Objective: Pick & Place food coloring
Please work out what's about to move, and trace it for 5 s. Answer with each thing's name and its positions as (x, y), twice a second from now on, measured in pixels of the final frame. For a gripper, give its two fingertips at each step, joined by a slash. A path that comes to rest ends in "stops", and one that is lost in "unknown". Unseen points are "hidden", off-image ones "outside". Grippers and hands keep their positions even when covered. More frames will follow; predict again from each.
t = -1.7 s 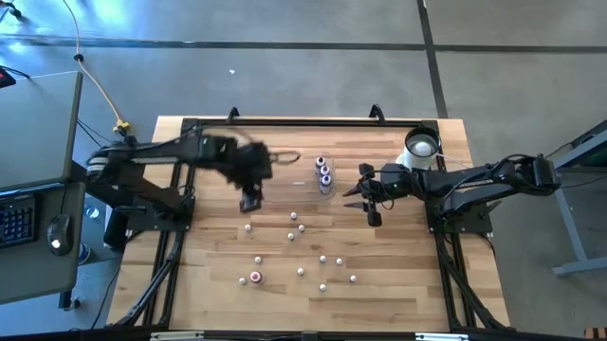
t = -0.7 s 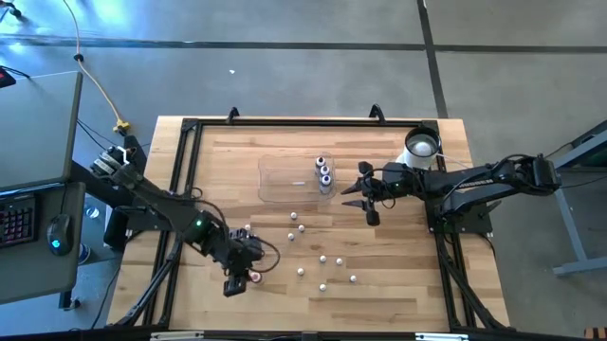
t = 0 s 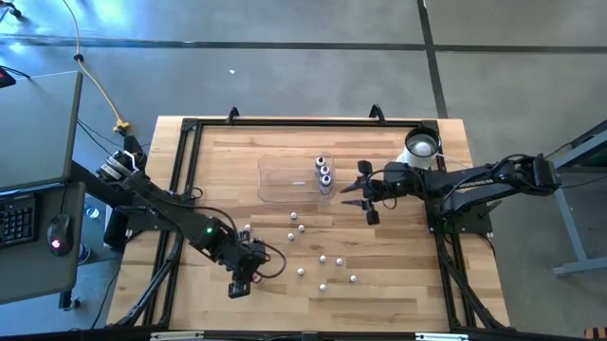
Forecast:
large red food coloring bottle: (256, 278) (256, 278) (256, 278) (256, 278) (256, 277) (257, 277) (258, 277) (263, 269) (268, 260) (293, 201) (303, 171)
robot's left gripper: (253, 268)/(253, 280) (254, 267)/(254, 279) (254, 267)/(255, 279) (256, 269)/(256, 278) (256, 271)/(256, 276) (257, 271)/(257, 275) (256, 274)/(256, 276) (259, 275)/(259, 275) (266, 257)/(266, 258) (293, 198)/(293, 199) (301, 163)/(301, 163)

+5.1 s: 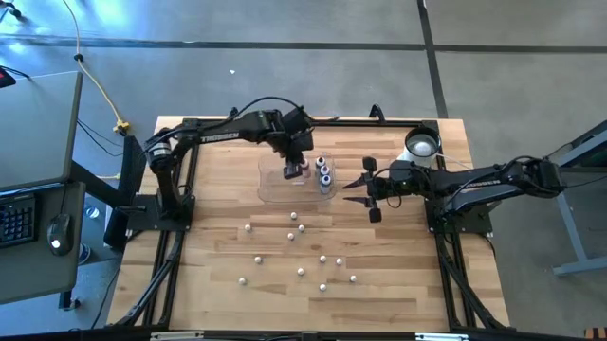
robot's left gripper: (303, 161)/(303, 162) (306, 161)/(306, 162) (306, 156)/(306, 161) (292, 145)/(292, 150) (254, 158)/(253, 163) (262, 197)/(262, 202) stops
robot's right gripper: (343, 198)/(342, 189) (344, 198)/(343, 189) (344, 199)/(343, 190) (344, 203)/(343, 194) (341, 220)/(338, 210) (322, 234)/(319, 225) (339, 253)/(336, 244) (340, 265)/(338, 257) (339, 268)/(336, 259) (338, 267)/(337, 263) (332, 233)/(330, 229)

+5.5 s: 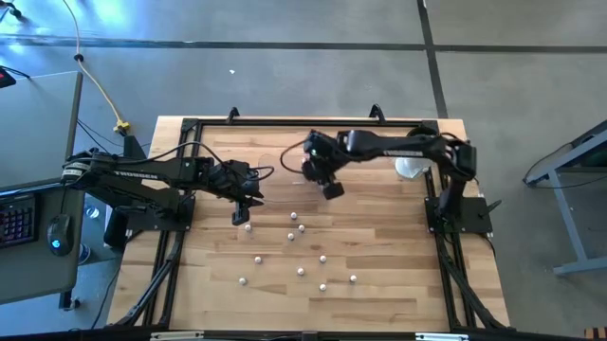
robot's right gripper: (311, 181)/(309, 176) (310, 184)/(308, 180) (309, 183)/(307, 178) (309, 184)/(306, 178) (307, 198)/(303, 192) (306, 227)/(302, 221) (302, 234)/(298, 228) (302, 232)/(300, 229) (303, 197)/(301, 194) (309, 185)/(308, 181) (312, 192)/(310, 188)

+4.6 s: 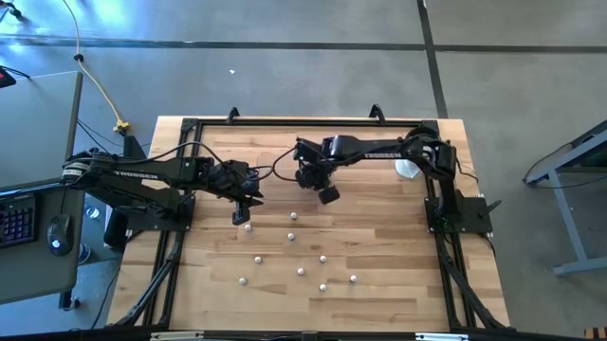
robot's right gripper: (309, 188)/(307, 184) (312, 192)/(310, 188) (312, 192)/(309, 186) (310, 195)/(307, 189) (296, 218)/(292, 213) (295, 217)/(291, 211) (293, 213)/(289, 208) (296, 212)/(293, 206) (297, 218)/(293, 212) (295, 215)/(291, 210) (297, 211)/(293, 206)

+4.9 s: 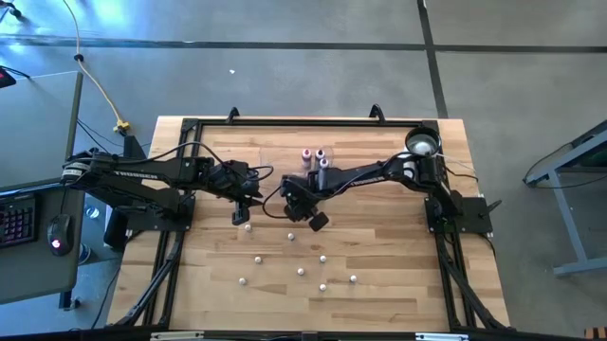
robot's right gripper: (296, 213)/(292, 208) (300, 212)/(296, 207) (304, 209)/(301, 204) (303, 209)/(300, 204) (302, 211)/(298, 206) (301, 210)/(299, 207) (299, 198)/(296, 194) (304, 170)/(302, 166) (311, 171)/(310, 168) (310, 174)/(308, 168) (311, 201)/(308, 196)

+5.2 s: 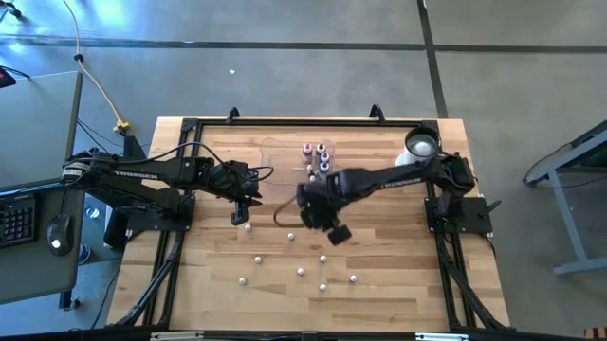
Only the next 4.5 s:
small white-capped bottle: (322, 259) hidden hidden hidden hidden (378, 244) hidden hidden hidden (337, 198)
robot's right gripper: (317, 229)/(314, 223) (322, 261)/(319, 255) (324, 262)/(321, 256) (319, 259)/(317, 254) (315, 243)/(315, 243) (348, 239)/(346, 233) (370, 238)/(369, 231) (379, 246)/(379, 239) (380, 249)/(380, 243) (361, 237)/(361, 234)

